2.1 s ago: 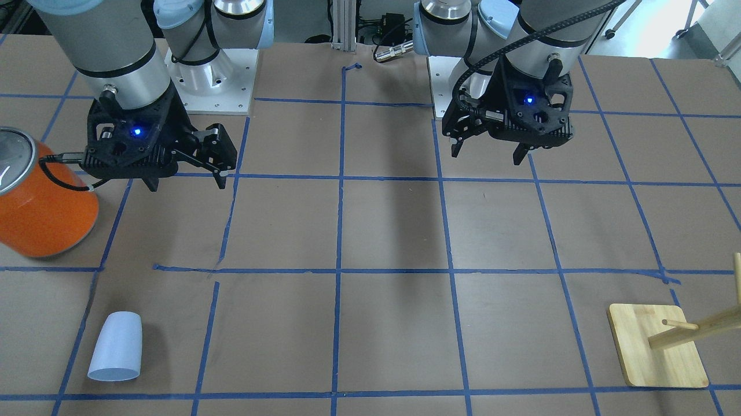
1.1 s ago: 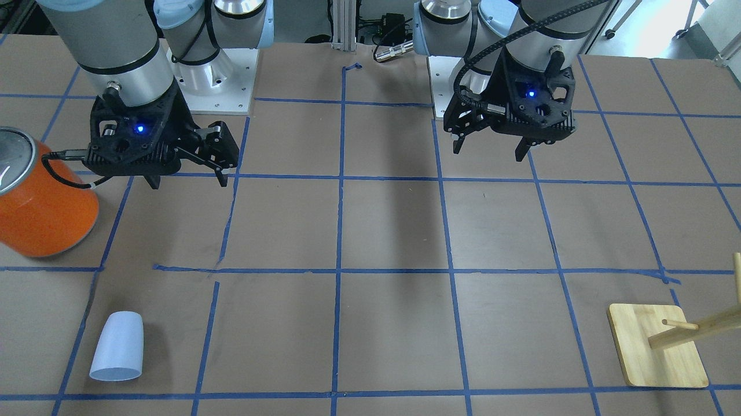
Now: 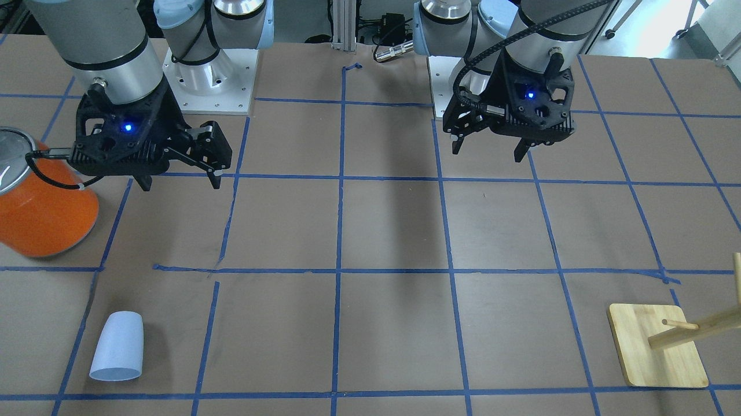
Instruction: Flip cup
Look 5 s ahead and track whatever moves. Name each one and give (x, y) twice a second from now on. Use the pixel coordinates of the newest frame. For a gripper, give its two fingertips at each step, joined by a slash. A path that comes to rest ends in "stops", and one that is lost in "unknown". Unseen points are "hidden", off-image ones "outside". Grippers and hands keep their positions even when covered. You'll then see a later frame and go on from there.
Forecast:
light blue cup: (117, 347) (117, 347) (117, 347) (122, 347) (126, 347) (134, 347) (227, 327) (320, 307) (364, 296) (370, 294) (372, 293)
robot's right gripper: (210, 200)/(147, 202) (137, 297)/(76, 301) (119, 345)/(64, 352) (137, 351)/(89, 356) (141, 348)/(100, 352) (185, 341)/(140, 355) (282, 315)/(253, 349) (347, 288)/(348, 324) (366, 276)/(377, 308) (368, 270)/(379, 304) (361, 257)/(373, 295)

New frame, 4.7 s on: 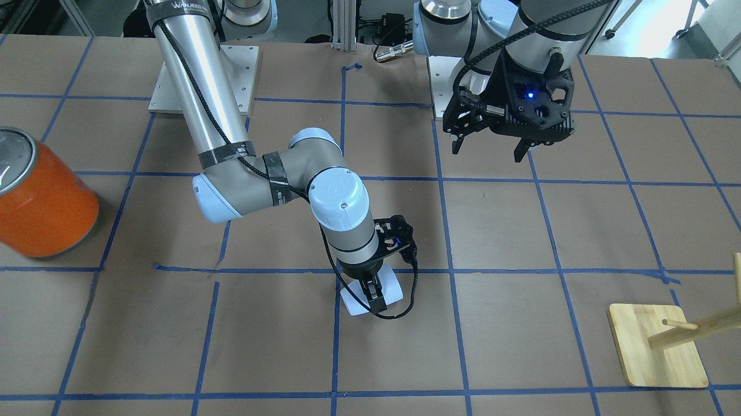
light blue cup: (372, 292) (373, 293) (373, 294) (373, 294) (373, 294) (373, 294) (373, 294) (373, 294) (372, 293) (372, 293) (385, 306)
robot's left gripper: (512, 159)/(456, 153) (511, 160)/(455, 153) (500, 164)/(447, 154) (513, 206)/(465, 195) (459, 269)/(424, 259) (430, 283)/(402, 275) (412, 288)/(388, 288) (398, 286)/(379, 296) (386, 288)/(374, 296) (377, 293)/(375, 295) (388, 311)/(386, 312)
robot's right gripper: (366, 267)/(378, 302) (351, 245)/(362, 285) (277, 192)/(270, 238) (205, 132)/(169, 176) (201, 120)/(144, 149) (198, 128)/(136, 133) (176, 124)/(114, 117) stops

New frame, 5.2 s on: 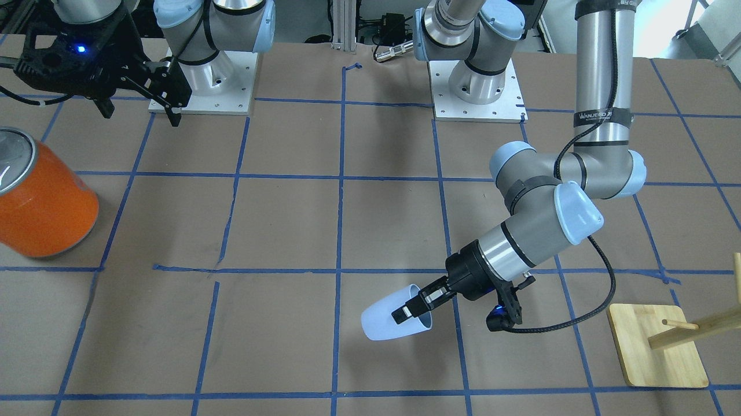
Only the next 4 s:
light blue cup: (396, 314) (459, 325) (496, 331) (516, 333) (534, 335) stops
robot's left gripper: (408, 323)/(406, 324) (463, 327)/(460, 328) (504, 320)/(500, 320) (513, 324)/(509, 323) (522, 331)/(518, 330) (517, 324)/(497, 320) (517, 285)/(469, 273) (535, 201)/(480, 190) (540, 149)/(479, 138)

